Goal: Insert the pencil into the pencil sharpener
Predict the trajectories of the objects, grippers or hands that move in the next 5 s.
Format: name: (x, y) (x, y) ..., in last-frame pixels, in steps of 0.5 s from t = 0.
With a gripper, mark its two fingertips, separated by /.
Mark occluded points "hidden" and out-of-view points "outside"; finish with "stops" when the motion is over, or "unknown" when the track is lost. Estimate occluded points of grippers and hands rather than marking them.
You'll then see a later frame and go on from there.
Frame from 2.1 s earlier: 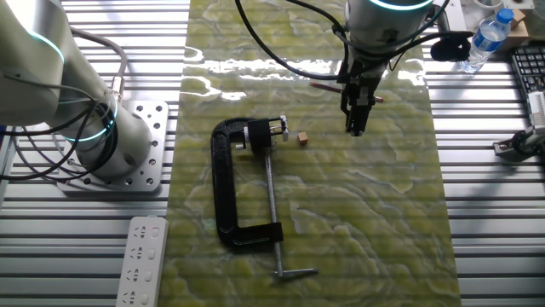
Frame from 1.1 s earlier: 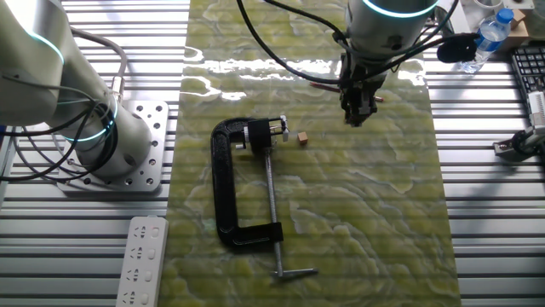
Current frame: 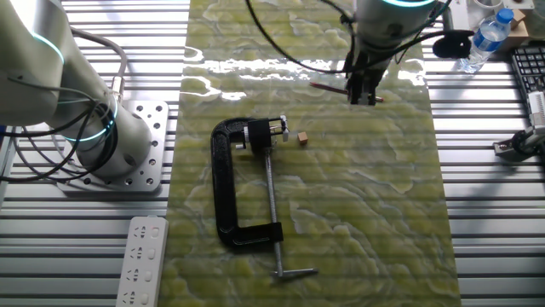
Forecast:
gripper: (352, 99)/(352, 99) (366, 88)/(366, 88) (365, 87)/(365, 87) (365, 87)/(365, 87) (365, 87)/(365, 87) (365, 86)/(365, 86) (364, 79)/(363, 87) (359, 82)/(358, 89) stops

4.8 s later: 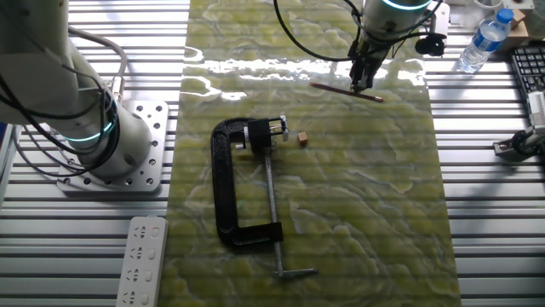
red pencil: (346, 92) (346, 92) (346, 92) (346, 92) (346, 92) (346, 92) (346, 92) (346, 92) (348, 93) (347, 99) (344, 108)
gripper: (355, 81)/(354, 88) (356, 81)/(355, 88) (355, 83)/(354, 90) (358, 85)/(356, 92) (356, 88)/(354, 95) (355, 89)/(354, 96) (355, 90)/(354, 96) (355, 92)/(355, 94) (357, 92)/(357, 94) (360, 95)/(361, 97) (358, 105)/(359, 107)

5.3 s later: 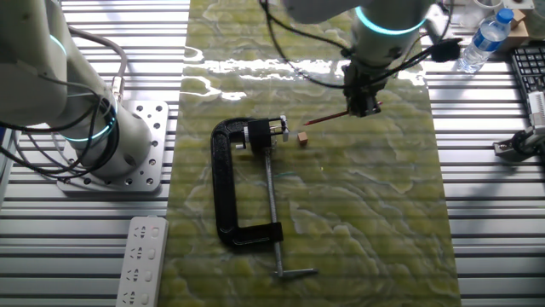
red pencil: (342, 113) (336, 116) (330, 119) (330, 119) (326, 120) (321, 121) (316, 121) (311, 122) (307, 123) (303, 124) (301, 124)
gripper: (351, 110)/(352, 112) (343, 114)/(343, 116) (341, 115)/(341, 117) (340, 116)/(340, 118) (335, 117)/(336, 119) (330, 118)/(331, 120) (325, 117)/(326, 119) (321, 118)/(321, 120) (315, 119)/(316, 121) (313, 120)/(313, 122) (311, 120)/(311, 122)

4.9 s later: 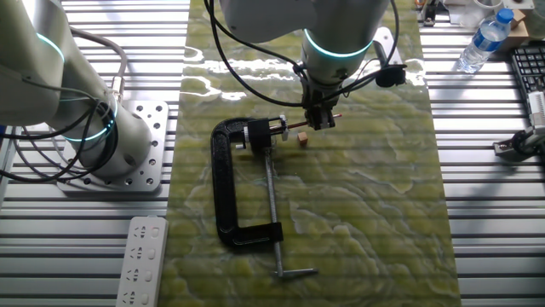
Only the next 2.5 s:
gripper: (311, 120)/(312, 122) (310, 121)/(311, 123) (309, 118)/(311, 125) (314, 111)/(317, 119) (342, 89)/(342, 91) (358, 65)/(358, 65)

